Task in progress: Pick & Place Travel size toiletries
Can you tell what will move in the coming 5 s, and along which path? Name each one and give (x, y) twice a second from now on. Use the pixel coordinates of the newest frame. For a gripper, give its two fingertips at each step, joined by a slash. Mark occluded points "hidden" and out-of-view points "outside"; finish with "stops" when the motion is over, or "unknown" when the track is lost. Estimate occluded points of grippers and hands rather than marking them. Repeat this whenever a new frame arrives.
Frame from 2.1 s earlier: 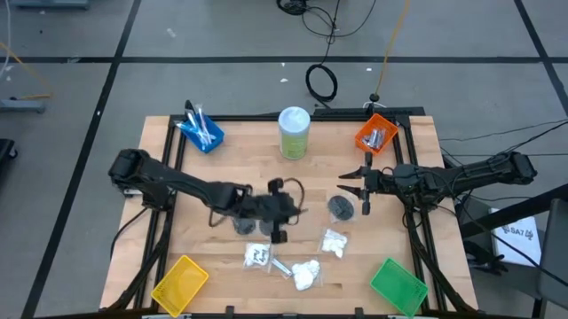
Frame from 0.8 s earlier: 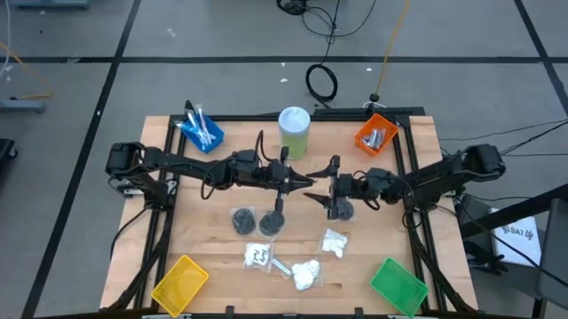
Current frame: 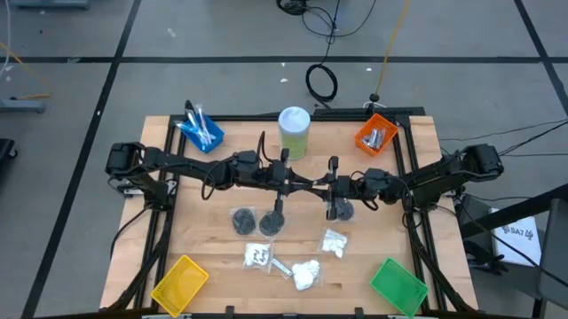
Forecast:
small bagged nail clipper: (313, 183) (312, 178) (338, 154) (366, 138) (369, 139) (369, 140) hidden hidden hidden hidden hidden
robot's left gripper: (312, 184)/(312, 185) (308, 169)/(311, 186) (279, 163)/(282, 183) (265, 166)/(271, 179) (266, 165)/(272, 179) (266, 165)/(272, 179) (276, 210)/(272, 226) (281, 240)/(276, 252) (280, 260)/(274, 269) (277, 251)/(272, 260) (277, 251)/(273, 258)
robot's right gripper: (302, 186)/(302, 184) (303, 180)/(303, 178) (329, 156)/(330, 155) (363, 140)/(365, 140) (373, 140)/(376, 139) (365, 141)/(376, 137) (350, 144)/(358, 138) (343, 148)/(350, 141) (341, 151)/(348, 144) stops

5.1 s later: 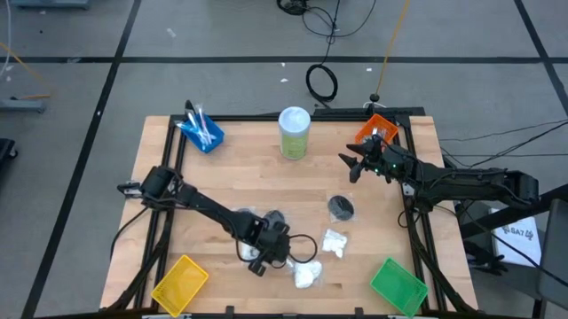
bagged silver nail clipper: (284, 264) (293, 232) (310, 172) (314, 172) (316, 173) (319, 170) (323, 167) (341, 155) (365, 138) hidden (367, 144)
robot's left gripper: (277, 252)/(274, 256) (287, 223)/(286, 225) (301, 169)/(302, 170) (306, 170)/(306, 172) (306, 170)/(306, 173) (305, 171)/(306, 174) (305, 173)/(308, 189) (270, 157)/(273, 169) (254, 146)/(258, 156) stops
robot's right gripper: (339, 153)/(345, 145) (337, 155)/(343, 147) (330, 172)/(332, 162) (317, 174)/(319, 162) (311, 176)/(311, 170) (311, 175)/(311, 174) (312, 174)/(312, 173) (341, 150)/(342, 149) (373, 134)/(374, 134) (372, 136)/(380, 132) (342, 155)/(350, 146)

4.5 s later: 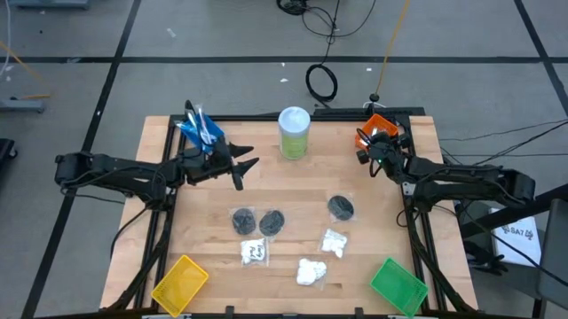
bagged dark round pad: (341, 207) (341, 207) (340, 207) (339, 204) (335, 201) (325, 204) (318, 212) (319, 220) (320, 229) stops
robot's left gripper: (255, 148)/(260, 158) (255, 148)/(260, 158) (255, 148)/(260, 158) (255, 148)/(260, 158) (255, 148)/(260, 159) (255, 149)/(260, 159) (264, 174)/(264, 187) (301, 199)/(299, 213) (313, 216)/(308, 229) stops
robot's right gripper: (372, 136)/(380, 132) (342, 155)/(350, 146) (338, 207)/(340, 196) (343, 206)/(345, 199) (341, 200)/(341, 200) (327, 205)/(327, 205) (322, 215)/(322, 215) (322, 226)/(322, 226) stops

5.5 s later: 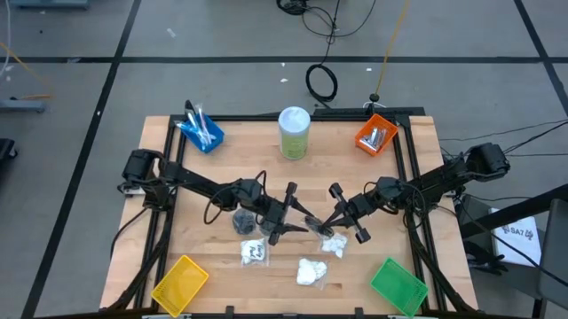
bagged dark round pad: (319, 227) (316, 228) (313, 229) (241, 227) hidden hidden hidden hidden hidden hidden hidden
robot's left gripper: (314, 218)/(309, 231) (319, 219)/(315, 231) (310, 228)/(310, 228) (245, 226)/(245, 227) (184, 270)/(184, 271) (170, 271)/(174, 273) (172, 277)/(176, 281) (178, 279)/(182, 282) (183, 287)/(186, 290) (178, 283)/(182, 286) (176, 275)/(187, 285)
robot's right gripper: (322, 225)/(322, 225) (322, 225)/(322, 225) (321, 225)/(321, 223) (320, 209)/(316, 195) (324, 197)/(320, 182) (323, 199)/(320, 185) stops

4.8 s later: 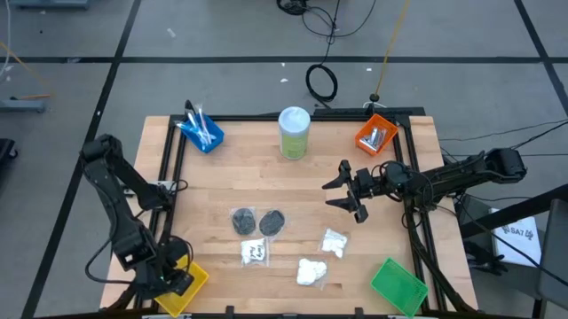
bagged dark round pad: (243, 221) (243, 221) (247, 222) (251, 224) (252, 224) (253, 223) (250, 222) (230, 249) (200, 279) (183, 286) (180, 286)
robot's left gripper: (173, 279)/(183, 286) (191, 263)/(200, 275) (220, 214)/(229, 223) (230, 210)/(237, 215) (244, 212)/(249, 217) (245, 212)/(250, 217) (247, 215)/(247, 215) (245, 226)/(245, 226) (202, 271)/(202, 271) (173, 275)/(173, 275) (173, 274)/(177, 276)
robot's right gripper: (325, 200)/(321, 187) (325, 201)/(321, 188) (325, 207)/(321, 194) (329, 218)/(323, 206) stops

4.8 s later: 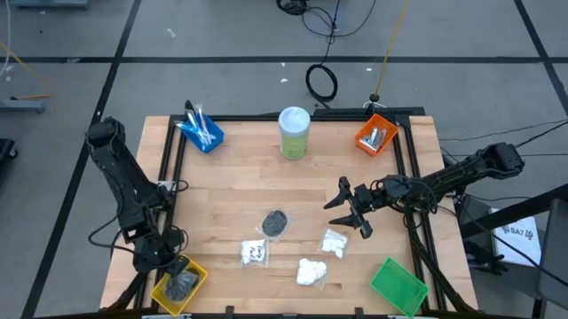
bagged dark round pad: (274, 223) (274, 223) (274, 223) (274, 223) (274, 223) (274, 223) (257, 235) (228, 255) (203, 271) (192, 278) (184, 283)
robot's left gripper: (173, 274)/(174, 275) (173, 275)/(181, 281) (215, 260)/(214, 266) (258, 215)/(260, 224) (273, 217)/(276, 225) (273, 213)/(277, 221) (275, 218)/(275, 219) (256, 225)/(256, 225) (198, 268)/(198, 268) (177, 281)/(177, 281) (167, 276)/(172, 279)

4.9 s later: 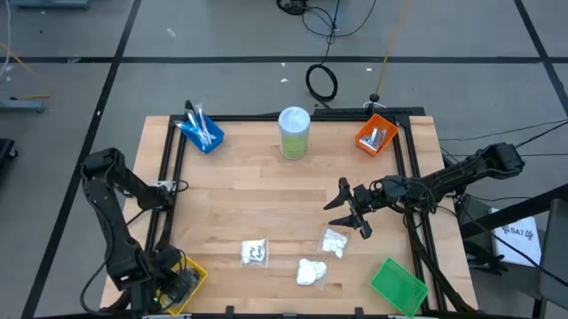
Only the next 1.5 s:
robot's left gripper: (171, 279)/(174, 281) (191, 255)/(198, 262) (250, 275)/(248, 282) (282, 214)/(282, 217)
robot's right gripper: (328, 222)/(323, 209) (328, 222)/(323, 209) (326, 232)/(325, 218) (334, 249)/(335, 237)

